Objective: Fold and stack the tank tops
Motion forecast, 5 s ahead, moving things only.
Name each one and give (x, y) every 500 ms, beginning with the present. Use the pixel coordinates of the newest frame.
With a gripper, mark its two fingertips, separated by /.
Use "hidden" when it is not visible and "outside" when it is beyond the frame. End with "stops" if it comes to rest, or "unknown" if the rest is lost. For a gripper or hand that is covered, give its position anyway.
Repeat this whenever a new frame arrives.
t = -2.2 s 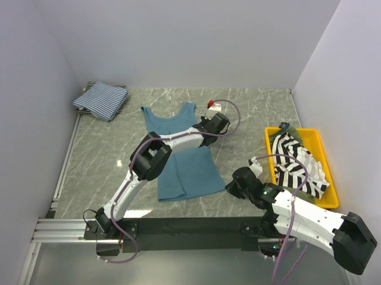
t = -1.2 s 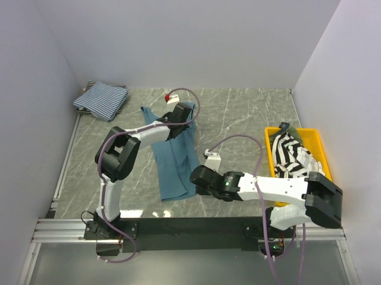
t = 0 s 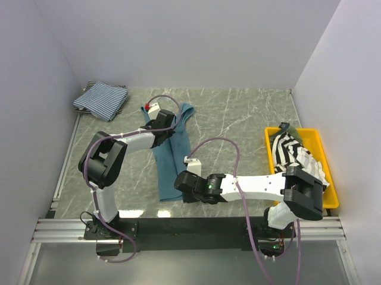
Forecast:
teal tank top: (171, 150) (171, 150) (172, 152) (173, 152) (173, 152) (173, 152) (173, 153) (175, 164) (176, 159) (176, 153) (175, 151)
robot's left gripper: (168, 131)/(168, 131) (169, 134)/(169, 134) (163, 131)/(170, 127) (152, 185)/(158, 181) (162, 195)/(168, 190) (161, 202)/(168, 196) (165, 203)/(165, 203) (158, 210)/(158, 210) (157, 197)/(157, 197) (160, 158)/(160, 158) (159, 144)/(159, 144)
robot's right gripper: (184, 196)/(184, 196) (182, 197)/(182, 197) (194, 184)/(202, 184) (202, 193)/(211, 194) (196, 193)/(203, 194) (197, 192)/(203, 193) (199, 192)/(201, 193) (197, 209)/(197, 209) (195, 198)/(195, 198) (193, 160)/(193, 160) (192, 150)/(192, 150)

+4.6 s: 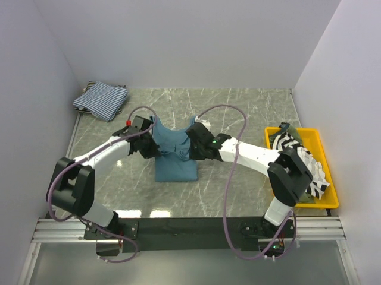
teal tank top: (176, 152) (175, 150) (175, 149) (175, 149) (175, 150) (175, 157) (173, 172) (173, 172) (172, 172) stops
robot's left gripper: (160, 154)/(160, 154) (158, 143)/(158, 143) (152, 140)/(160, 133) (167, 157)/(171, 154) (192, 159)/(194, 158) (190, 175)/(191, 175) (164, 193)/(167, 192) (161, 192)/(162, 191) stops
robot's right gripper: (192, 156)/(192, 156) (191, 148)/(191, 148) (191, 140)/(197, 141) (197, 167)/(203, 167) (205, 133)/(211, 135) (206, 126)/(212, 128) (217, 153)/(223, 155) (214, 169)/(221, 170) (210, 173)/(217, 173) (209, 162)/(209, 162) (206, 156)/(206, 156)

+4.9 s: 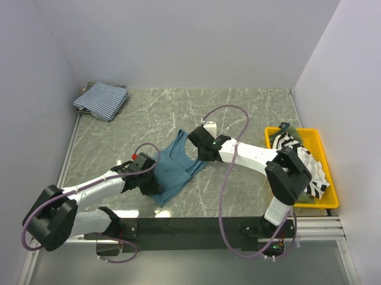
robot's left gripper: (161, 192)/(162, 192) (160, 193)/(162, 193) (162, 181)/(169, 178) (178, 178)/(188, 179) (180, 175)/(190, 178) (182, 175)/(182, 175) (175, 172)/(175, 172) (169, 172)/(169, 172) (166, 172)/(166, 172) stops
robot's right gripper: (206, 156)/(206, 156) (202, 155)/(206, 155) (200, 153)/(206, 153) (201, 162)/(206, 163) (203, 163)/(208, 165) (198, 165)/(200, 166) (190, 174)/(190, 174) (184, 178)/(184, 178) (184, 179)/(184, 179) (183, 178)/(186, 179) (183, 178)/(188, 179)

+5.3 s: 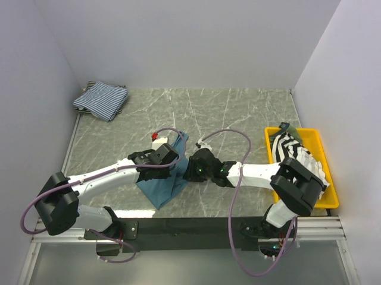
robot's left gripper: (165, 173)/(165, 173) (165, 173)/(165, 173) (165, 173)/(165, 173) (165, 173)/(165, 173) (164, 173)/(164, 173) (168, 174)/(168, 174) (172, 174)/(181, 173) (139, 176)/(146, 169) (132, 186)/(140, 175) (133, 186)/(138, 179) (137, 180)/(137, 180)
robot's right gripper: (183, 177)/(187, 177) (183, 176)/(185, 176) (183, 175)/(187, 175) (182, 179)/(187, 179) (181, 179)/(182, 179) (181, 177)/(183, 177) (195, 159)/(199, 160) (171, 177)/(176, 175) (152, 201)/(158, 195) (152, 209)/(159, 201) (156, 206)/(156, 205)

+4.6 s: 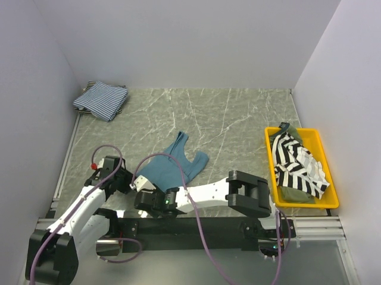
teal tank top: (169, 173) (165, 175) (162, 176) (163, 175) (173, 176) (182, 180) (184, 182) (184, 183) (186, 181) (189, 175) (190, 173)
robot's left gripper: (134, 185)/(138, 179) (136, 179)/(136, 179) (121, 155)/(121, 155) (152, 141)/(152, 141) (186, 146)/(186, 146) (195, 155)/(204, 151) (177, 151)/(177, 151) (163, 190)/(163, 190) (165, 186)/(167, 185) (161, 180)/(171, 174) (160, 181)/(170, 174)
robot's right gripper: (153, 209)/(160, 201) (153, 206)/(153, 206) (125, 199)/(125, 199) (155, 183)/(155, 183) (183, 189)/(183, 189) (199, 199)/(202, 199) (198, 189)/(204, 189) (179, 206)/(186, 204) (184, 207)/(189, 206) (198, 192)/(201, 192) (190, 196)/(196, 194)

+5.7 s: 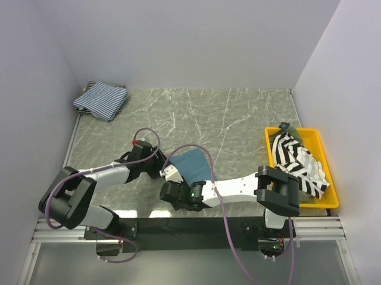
teal tank top: (192, 171) (191, 170) (189, 168) (189, 167) (190, 167) (191, 168) (192, 168) (191, 166) (184, 151) (164, 120) (146, 110)
robot's left gripper: (165, 172)/(173, 166) (166, 168)/(171, 164) (168, 166)/(169, 165) (169, 162)/(170, 162) (163, 160)/(173, 152) (167, 175)/(177, 165) (176, 173)/(182, 165) (182, 166)/(182, 166) (178, 146)/(178, 146) (152, 117)/(153, 117) (134, 103)/(134, 103)
robot's right gripper: (175, 200)/(183, 194) (170, 192)/(182, 184) (172, 186)/(184, 178) (175, 179)/(178, 177) (177, 173)/(177, 173) (179, 175)/(179, 175) (178, 175)/(178, 175) (176, 175)/(181, 174) (177, 163)/(185, 162) (190, 157)/(200, 155) (194, 160)/(203, 158)

